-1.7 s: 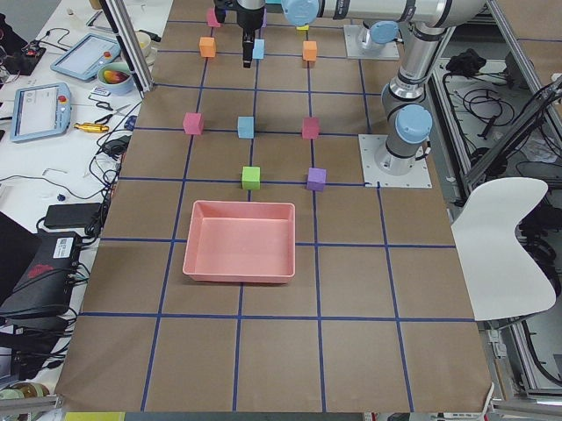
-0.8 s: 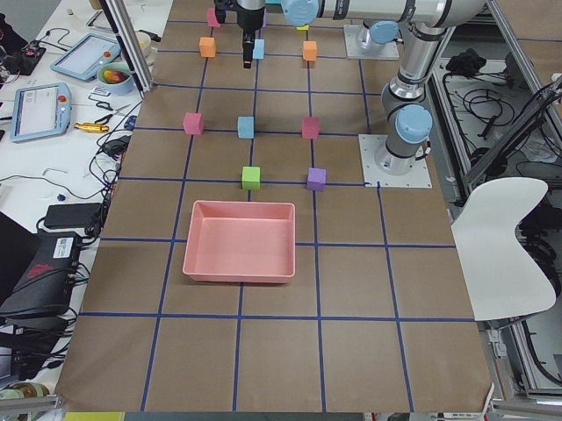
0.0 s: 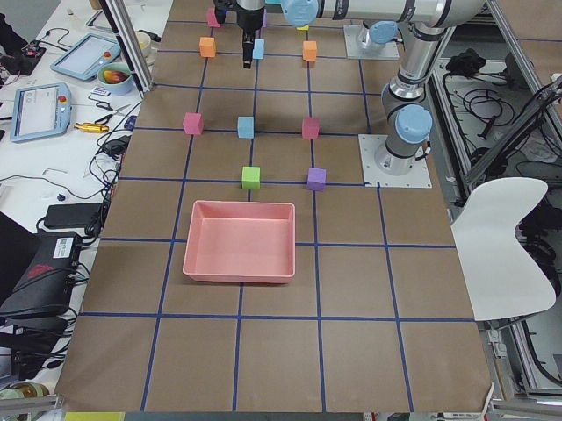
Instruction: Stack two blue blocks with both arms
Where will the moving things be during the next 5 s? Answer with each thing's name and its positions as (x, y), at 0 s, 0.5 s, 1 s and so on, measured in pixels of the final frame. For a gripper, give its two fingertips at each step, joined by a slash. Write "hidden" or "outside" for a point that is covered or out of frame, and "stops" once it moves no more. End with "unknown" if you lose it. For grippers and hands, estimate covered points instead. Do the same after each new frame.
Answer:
light blue block: (257, 49) (257, 49) (257, 49) (256, 49) (255, 49) (255, 52) (257, 66) (258, 75) (258, 80) (258, 85) (258, 85)
left gripper: (247, 68)/(248, 54) (247, 68)/(248, 54) (247, 68)/(248, 54) (247, 68)/(248, 54) (247, 68)/(248, 54) (247, 68)/(248, 54) (247, 68)/(248, 54) (247, 68)/(248, 55) (247, 69)/(248, 56) (247, 71)/(248, 58) (244, 90)/(244, 77)
right gripper: (257, 39)/(257, 27) (257, 42)/(257, 31) (256, 45)/(257, 34) (255, 47)/(256, 37) (254, 49)/(255, 39) (253, 54)/(255, 45) (254, 68)/(256, 58) (255, 77)/(256, 67) (255, 82)/(256, 72) (254, 85)/(256, 75) (250, 56)/(251, 46)

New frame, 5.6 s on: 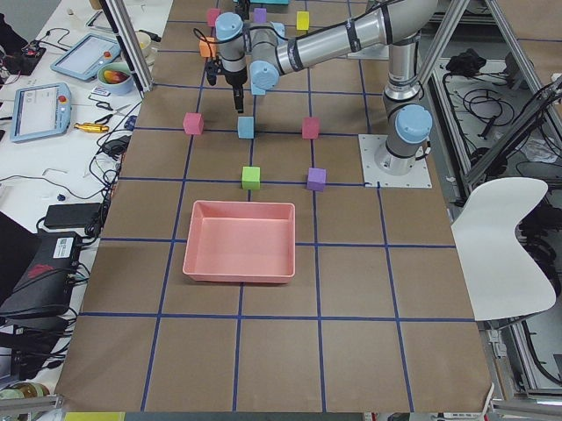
light blue block: (246, 127) (244, 124) (241, 122) (242, 113) (251, 83) (256, 69) stops
left gripper: (240, 112)/(239, 99) (240, 116)/(239, 104) (241, 120)/(240, 109) (243, 116)/(243, 106) (252, 85)/(252, 75) (257, 72)/(257, 62) (259, 73)/(259, 63) (258, 72)/(258, 61) (253, 69)/(254, 57) (249, 66)/(250, 53) (250, 66)/(251, 53)

